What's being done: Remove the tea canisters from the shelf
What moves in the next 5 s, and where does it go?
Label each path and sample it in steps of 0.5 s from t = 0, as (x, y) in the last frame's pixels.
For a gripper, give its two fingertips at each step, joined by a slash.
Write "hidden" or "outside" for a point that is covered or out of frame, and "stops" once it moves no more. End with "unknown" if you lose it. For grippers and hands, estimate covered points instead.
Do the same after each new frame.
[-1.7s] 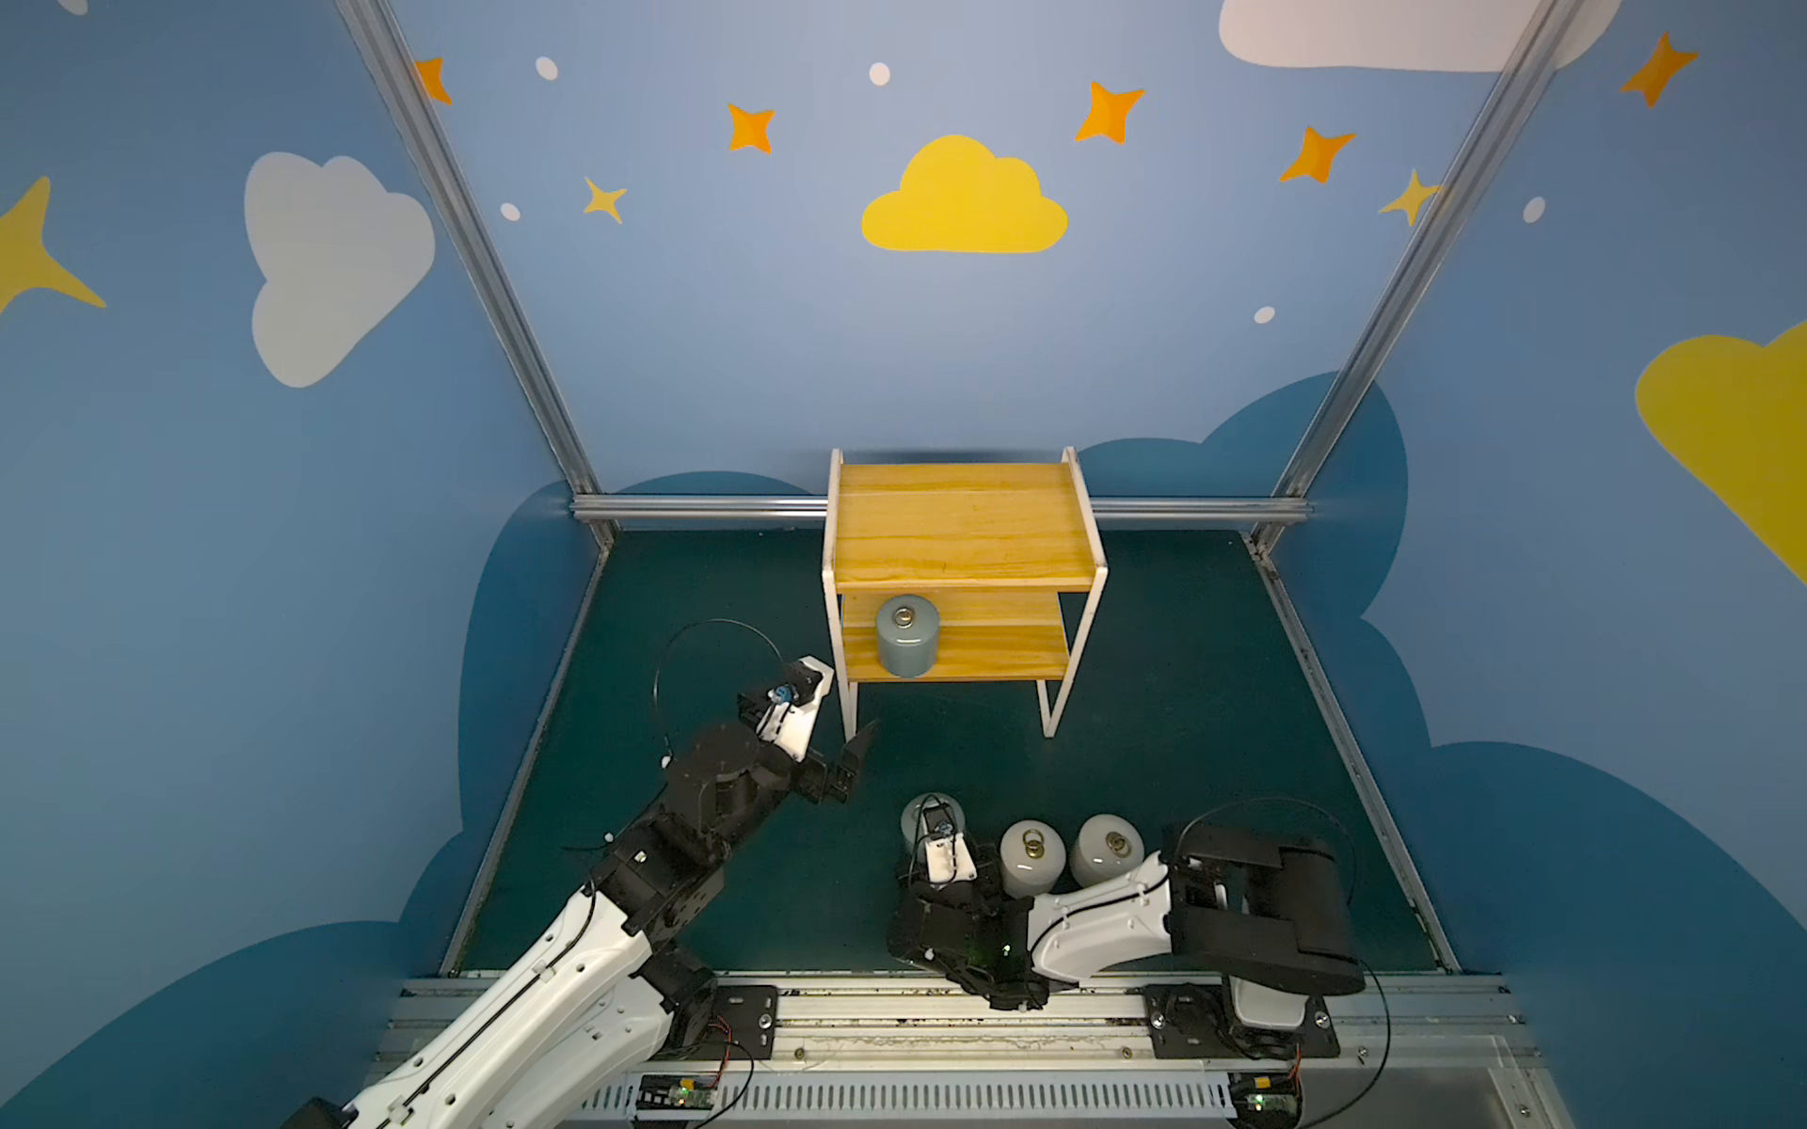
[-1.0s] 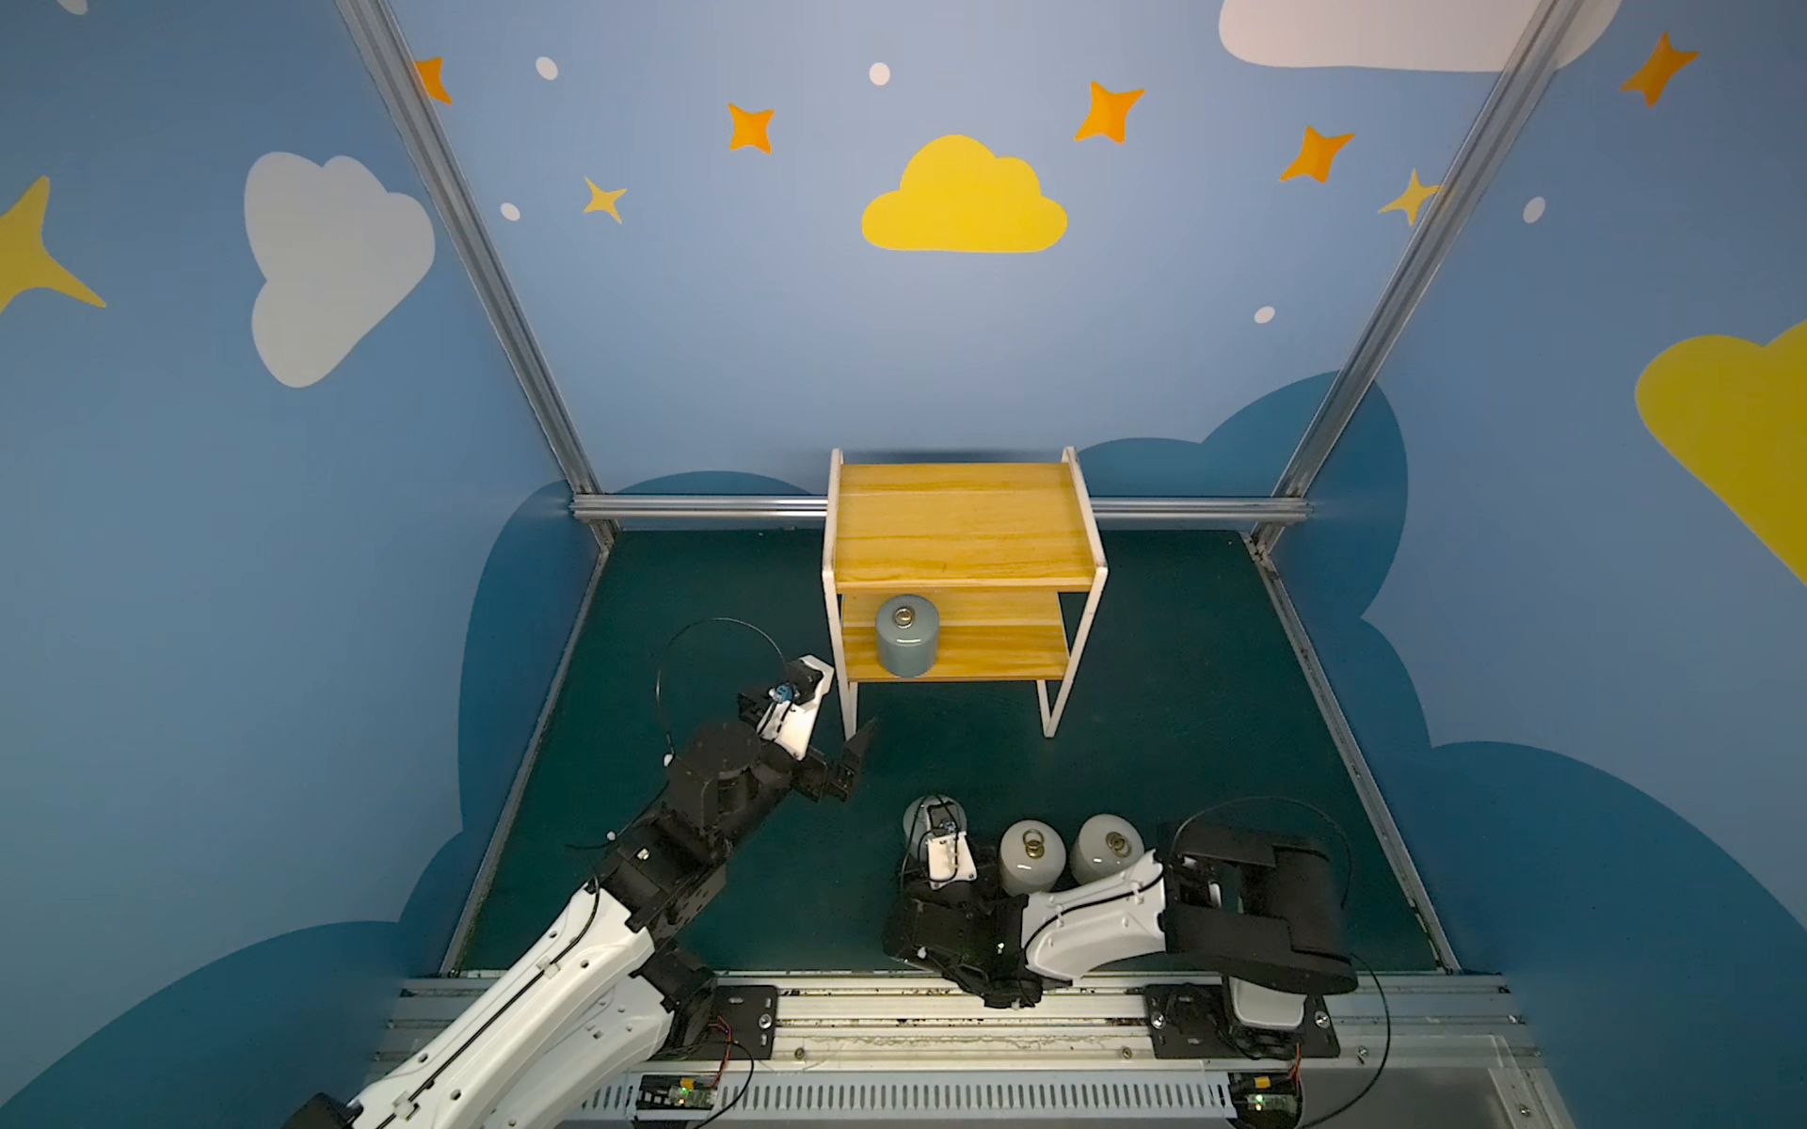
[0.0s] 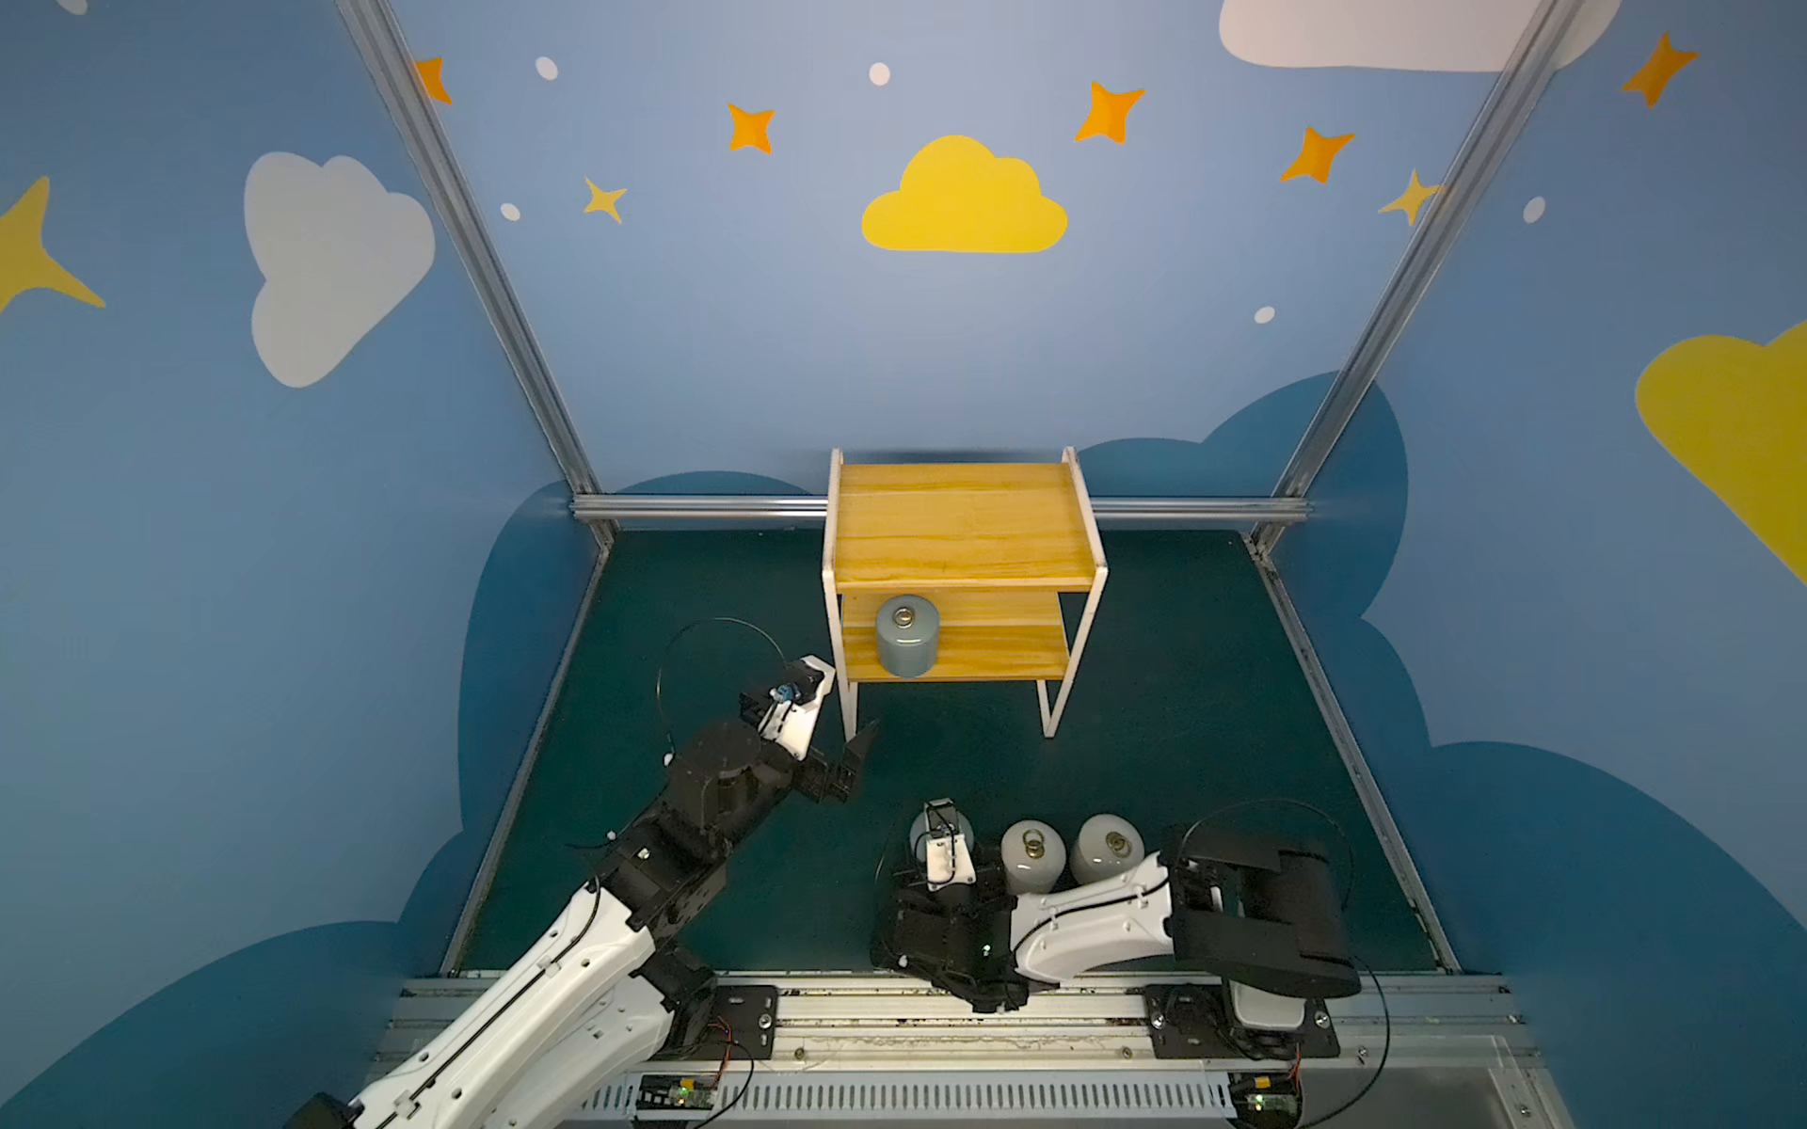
left gripper: (793, 692)/(875, 723) (793, 692)/(875, 723) (793, 692)/(875, 723) (793, 692)/(877, 723) (796, 695)/(880, 726) (807, 715)/(888, 749) (830, 742)/(906, 783) (858, 727)/(937, 767) (880, 679)/(965, 716) (887, 658)/(978, 693) (882, 651)/(976, 679)
right gripper: (906, 861)/(977, 855) (896, 861)/(984, 855) (895, 859)/(991, 851) (895, 851)/(998, 843) (902, 822)/(1011, 814) (953, 768)/(1057, 757) (1018, 736)/(1106, 719) (1031, 738)/(1115, 716) stops

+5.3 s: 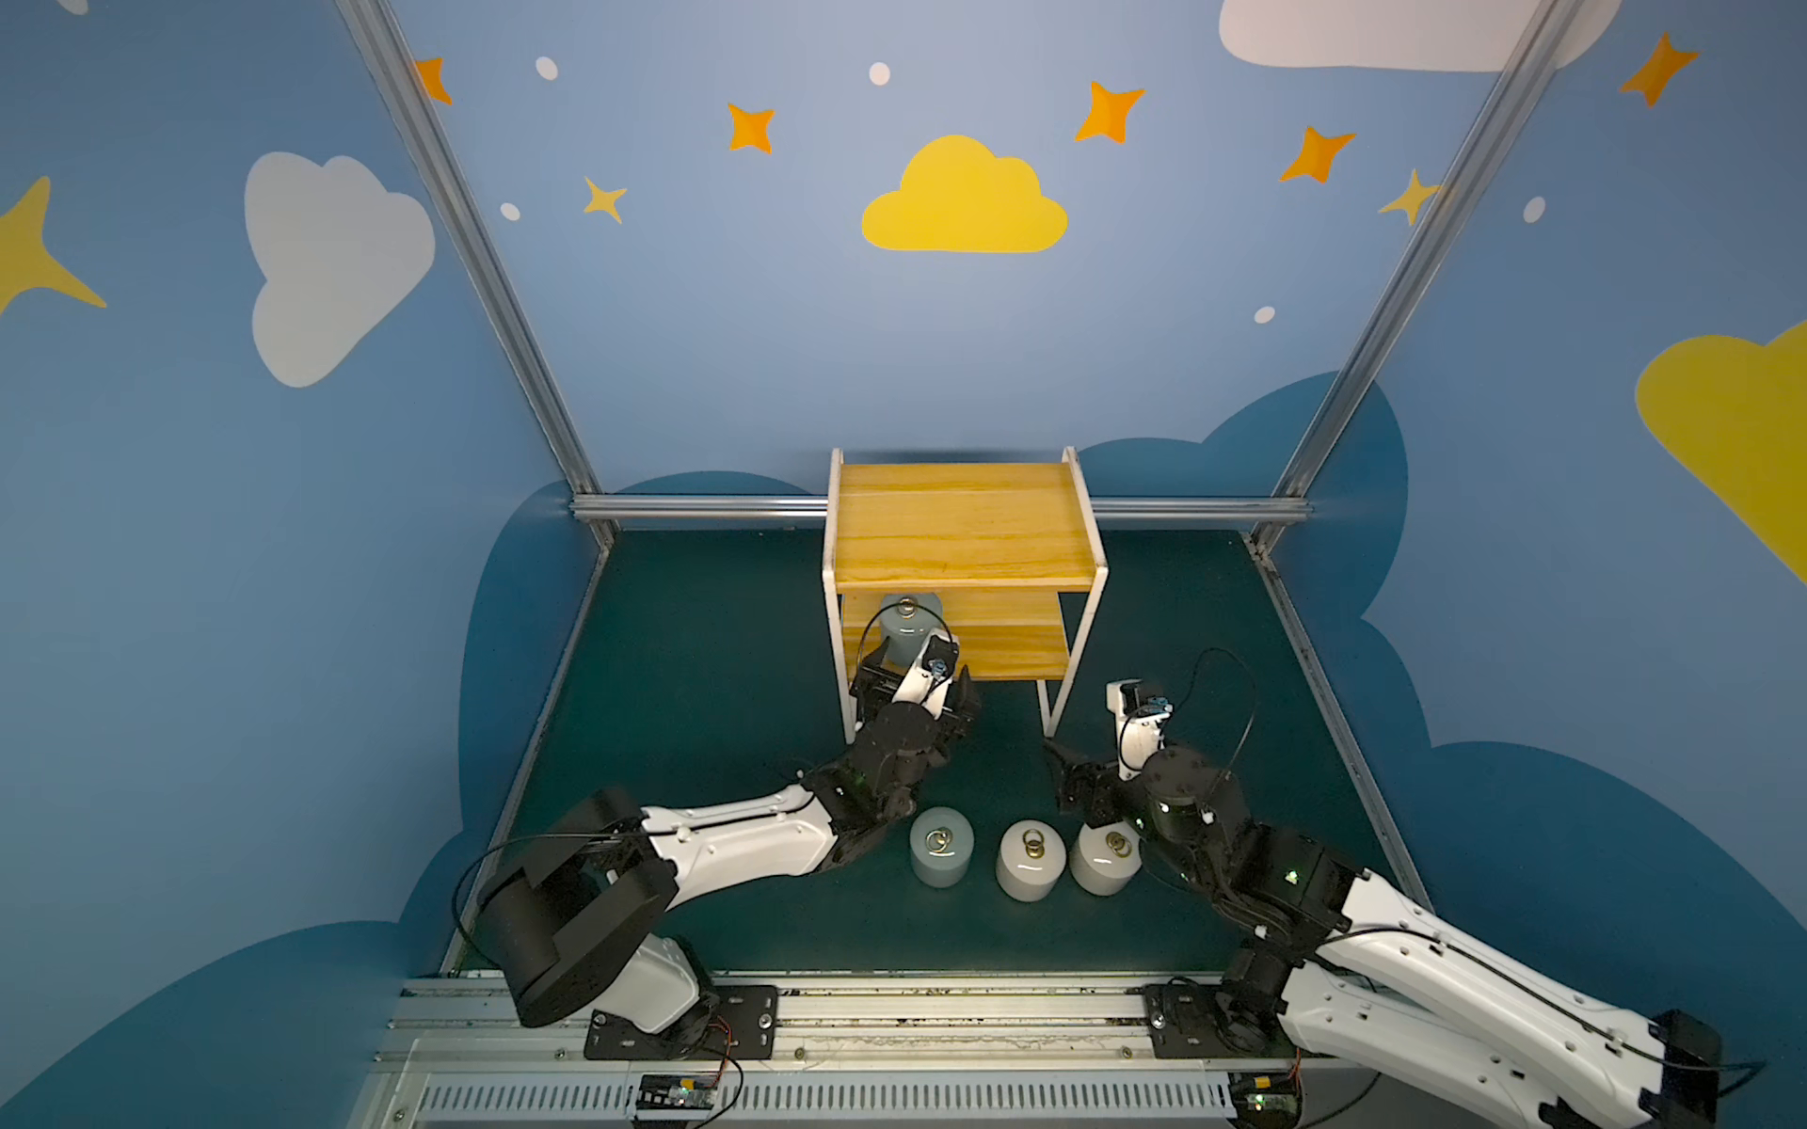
blue-grey tea canister: (906, 635) (906, 635) (906, 635) (906, 635) (908, 633) (912, 632) (916, 635) (912, 659) (900, 705) (878, 766) (861, 811)
left gripper: (875, 646)/(971, 669) (859, 632)/(952, 652) (860, 625)/(953, 642) (863, 612)/(954, 629) (870, 610)/(951, 627) (878, 613)/(949, 630) (882, 621)/(949, 641) (879, 650)/(943, 674) (869, 701)/(931, 726) (849, 764)/(908, 792) (832, 810)/(889, 838)

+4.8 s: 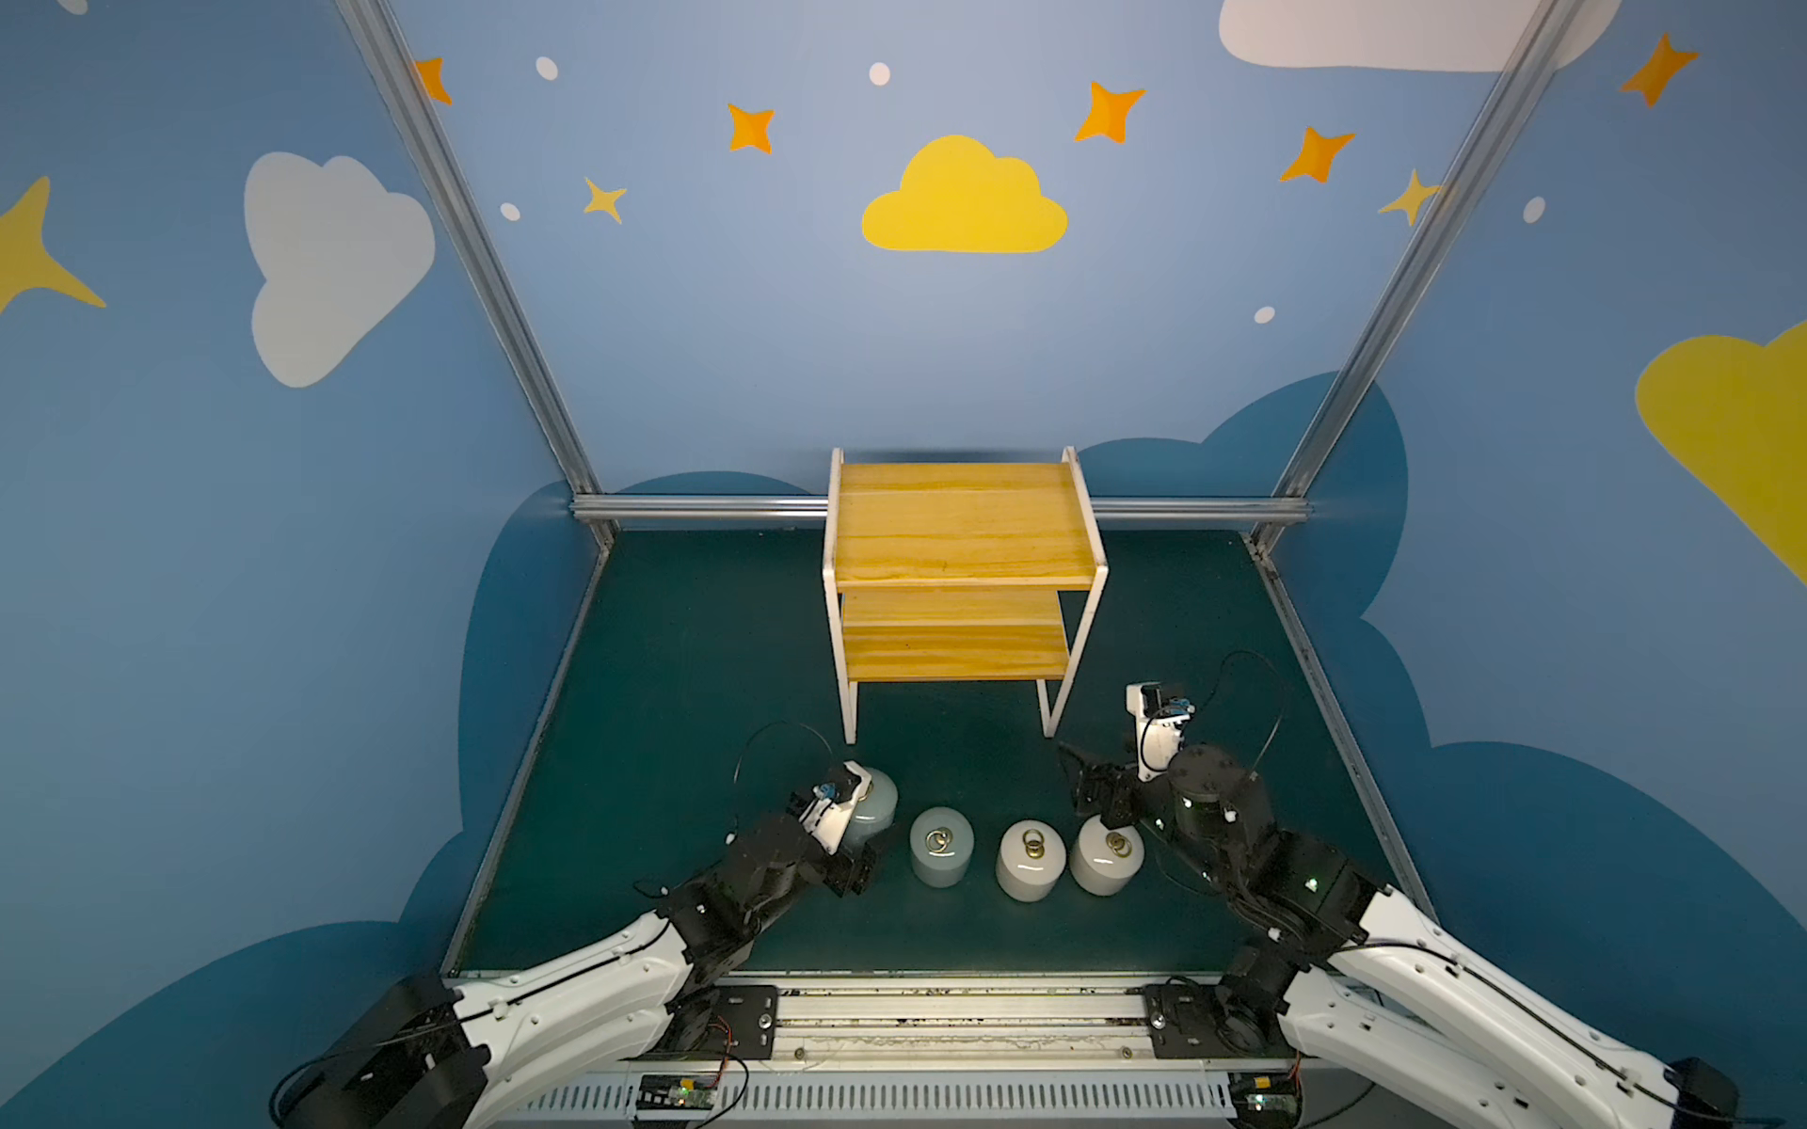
blue-grey tea canister: (864, 804) (855, 821) (858, 827) (862, 826) (864, 824) (862, 828) (863, 832) stops
left gripper: (836, 804)/(892, 833) (827, 819)/(884, 847) (830, 821)/(887, 852) (834, 820)/(891, 851) (836, 819)/(892, 850) (834, 824)/(891, 853) (833, 830)/(893, 857) (830, 834)/(894, 860) (825, 836)/(893, 864) (820, 838)/(892, 869) (800, 835)/(886, 876)

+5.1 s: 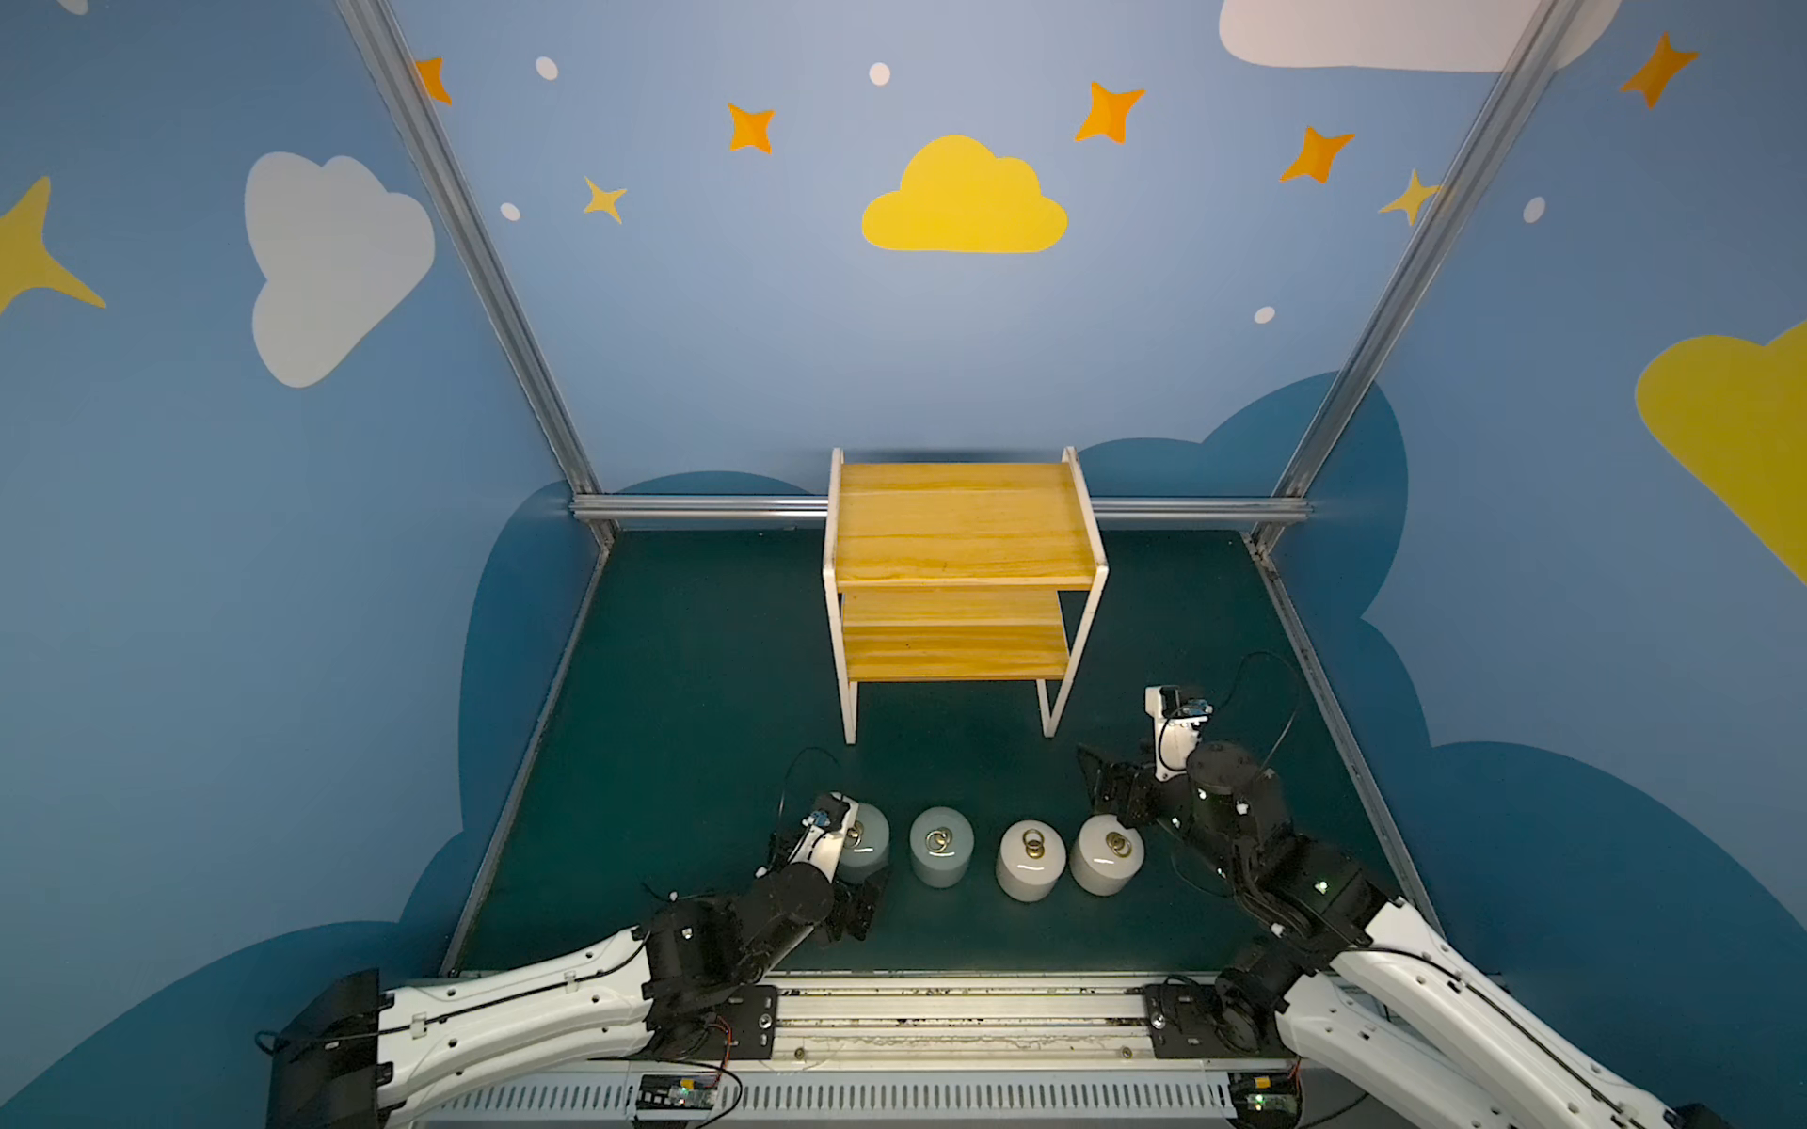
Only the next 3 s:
left gripper: (796, 835)/(884, 878) (785, 810)/(887, 858) (757, 737)/(858, 766) (719, 714)/(815, 729) (680, 702)/(769, 705) stops
right gripper: (1076, 748)/(1163, 723) (1090, 734)/(1175, 708) (1135, 703)/(1222, 683) (1148, 690)/(1233, 673) (1154, 682)/(1236, 667) (1140, 682)/(1228, 673) (1138, 682)/(1227, 677)

